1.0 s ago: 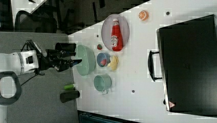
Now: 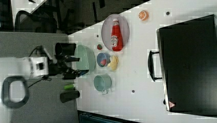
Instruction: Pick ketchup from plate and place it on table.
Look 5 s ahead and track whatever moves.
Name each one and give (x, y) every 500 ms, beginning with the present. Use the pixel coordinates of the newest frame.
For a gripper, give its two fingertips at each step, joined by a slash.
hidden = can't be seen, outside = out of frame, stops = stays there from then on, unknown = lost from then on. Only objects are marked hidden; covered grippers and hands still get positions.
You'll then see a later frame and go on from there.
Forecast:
red ketchup bottle: (116, 36) (116, 36) (116, 36) (116, 36) (116, 37) (116, 37) (116, 37) (106, 36) (94, 34) (92, 38) (105, 53)
black two-finger gripper: (88, 71)/(80, 59) (102, 65)/(93, 58) (109, 52)/(102, 49) (115, 43)/(109, 41) (122, 39)/(117, 38) (122, 37)/(117, 37) (122, 36)/(117, 35) (112, 34)/(107, 34) (101, 33)/(97, 33) (99, 38)/(94, 37) (112, 53)/(107, 52)

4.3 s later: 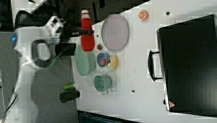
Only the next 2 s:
red ketchup bottle: (87, 33) (100, 48) (113, 63) (125, 76) (131, 75)
black two-finger gripper: (94, 32)/(90, 32) (107, 47)/(102, 47) (120, 63)/(115, 61) (131, 76)/(126, 74) (131, 74)/(122, 71)

